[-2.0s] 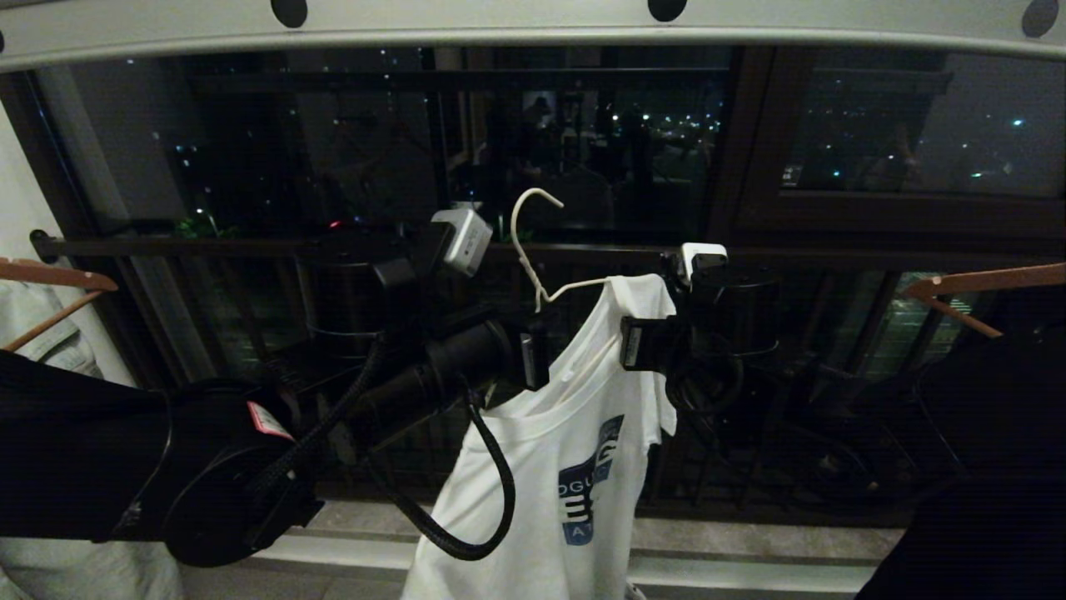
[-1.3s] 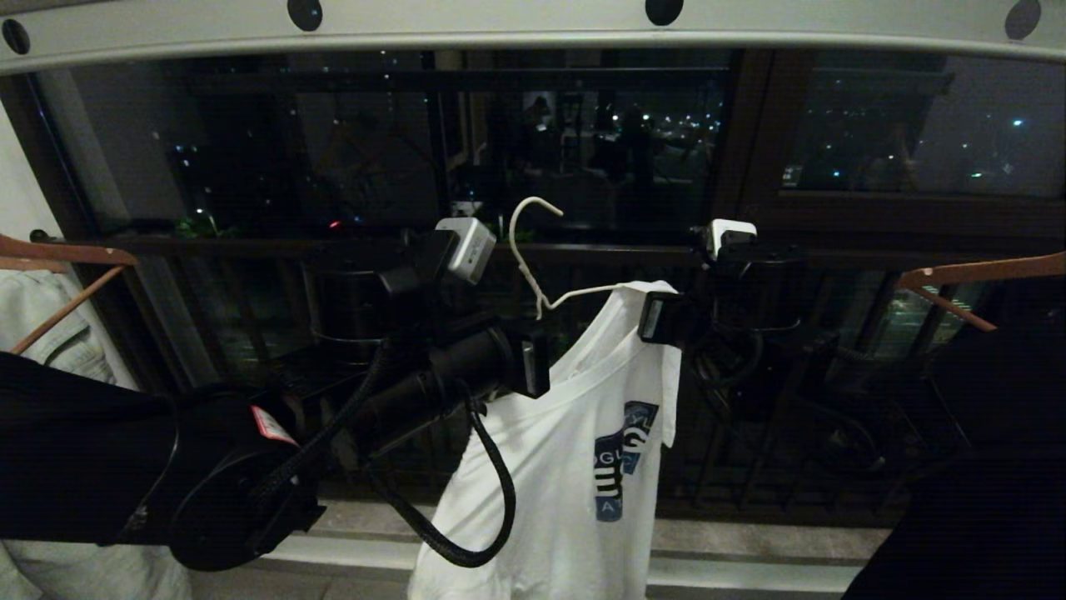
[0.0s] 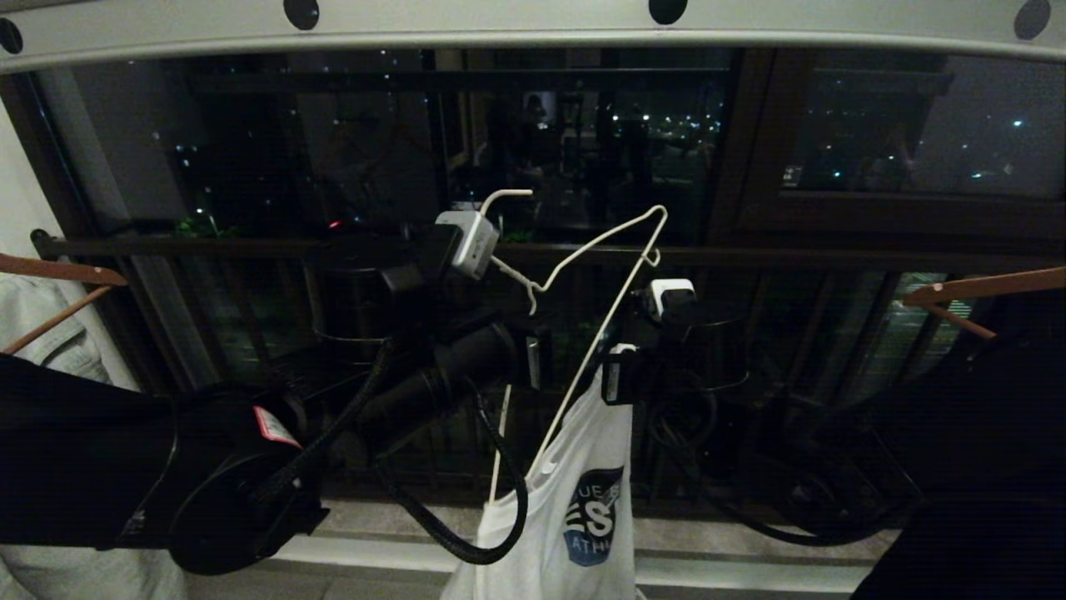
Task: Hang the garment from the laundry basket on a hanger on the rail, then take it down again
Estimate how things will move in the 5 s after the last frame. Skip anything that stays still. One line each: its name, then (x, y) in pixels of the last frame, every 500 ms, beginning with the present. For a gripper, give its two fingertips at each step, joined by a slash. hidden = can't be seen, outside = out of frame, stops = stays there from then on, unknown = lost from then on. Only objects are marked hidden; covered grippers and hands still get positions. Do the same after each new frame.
white wire hanger: (560, 320) (538, 312) (516, 303) (484, 310) (450, 304) (433, 300) (431, 303) (421, 332) (415, 355) (449, 341) (541, 277)
white T-shirt with blue print: (560, 517) (580, 523) (601, 530) (593, 541) (593, 554) (585, 571) (565, 587) stops
robot's left gripper: (550, 306)/(555, 307) (534, 273)/(540, 274) (505, 274)/(510, 275) (477, 274)/(483, 276) (447, 271)/(452, 273) (430, 263)/(435, 265) (428, 265)/(434, 267) (428, 305)/(434, 307) (416, 308)/(422, 311) (461, 308)/(468, 312) (556, 219)/(564, 222)
robot's right gripper: (619, 352)/(621, 352) (608, 373)/(610, 372) (603, 406)/(604, 405) (605, 420)/(606, 420) (603, 426)/(604, 426) (585, 470)/(609, 446) (576, 465)/(613, 432) (634, 471)/(635, 471) (646, 451)/(648, 450) stops

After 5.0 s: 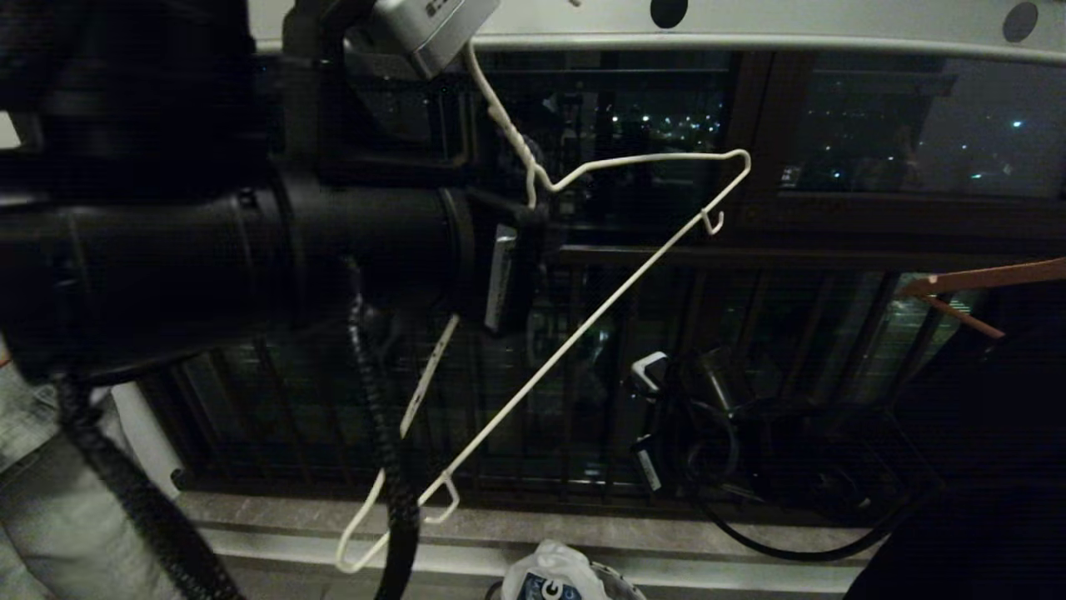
white wire hanger: (541, 277) (594, 240) (613, 245) (611, 245) (610, 251) (610, 256) (609, 262) (600, 273) (592, 284) (595, 292) (610, 298)
robot's left gripper: (556, 219)/(564, 222) (610, 192)/(619, 195) (627, 196)/(635, 199) (630, 203)/(637, 206) (611, 199)/(646, 214) (539, 191)/(635, 238) (332, 232)/(378, 263) (125, 329)/(130, 331) outside outside outside
robot's right gripper: (641, 446)/(642, 445) (640, 446)/(641, 446) (639, 447)/(640, 446) (639, 444)/(640, 444) (639, 442)/(641, 441) (640, 442)/(641, 441) (683, 480)/(684, 479) (816, 476)/(817, 475) outside outside outside

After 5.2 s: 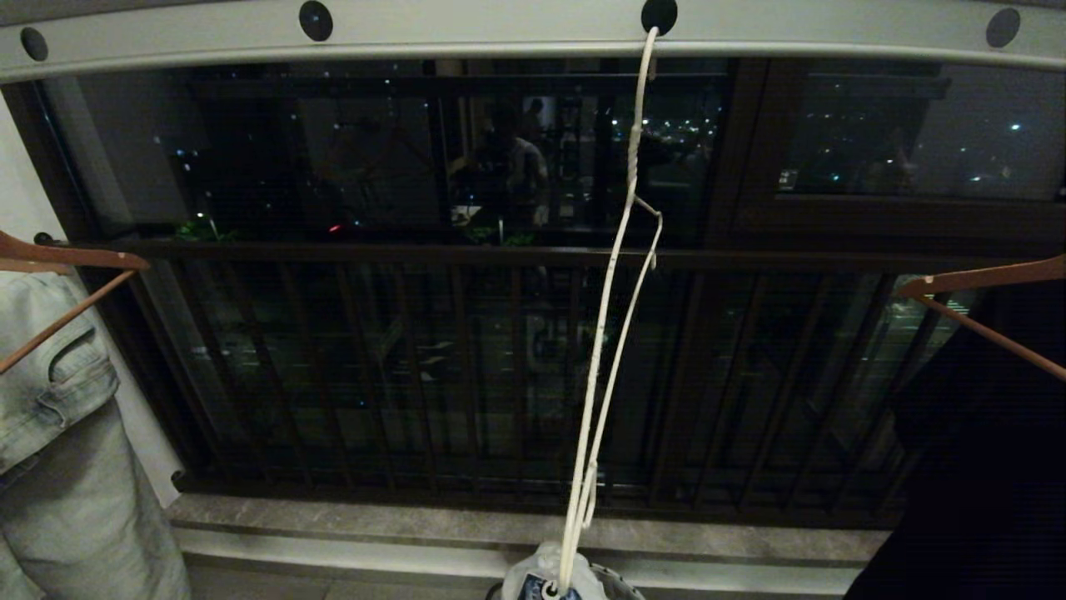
white wire hanger: (618, 300) (637, 306) (655, 311) (671, 311) (679, 307) (682, 297) (684, 287) stops

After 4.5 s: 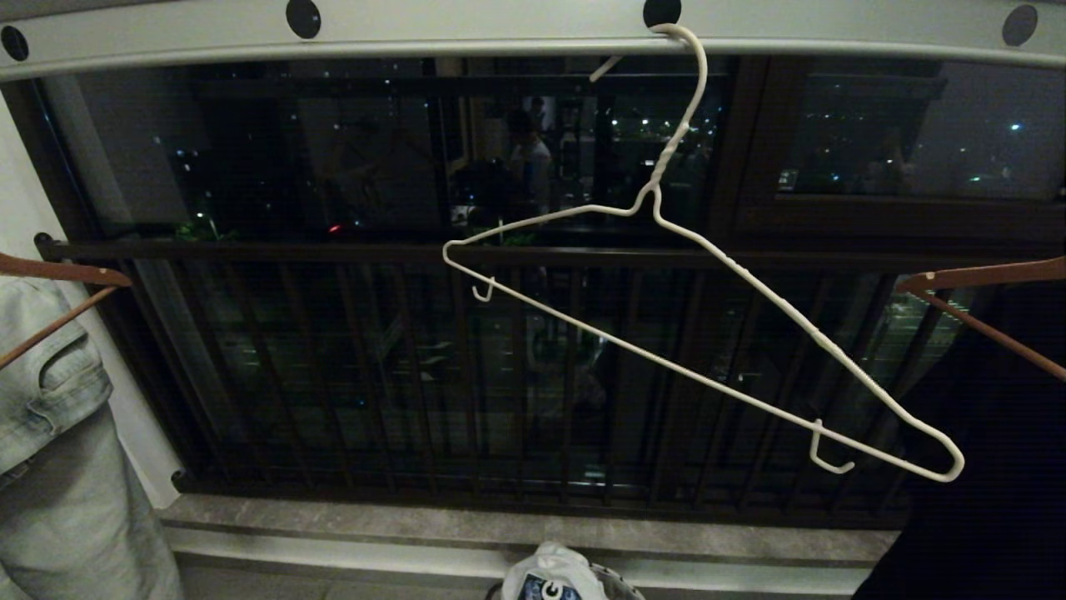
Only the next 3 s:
white wire hanger: (686, 278) (685, 283) (691, 285) (690, 288) (693, 294) (697, 301) (695, 305)

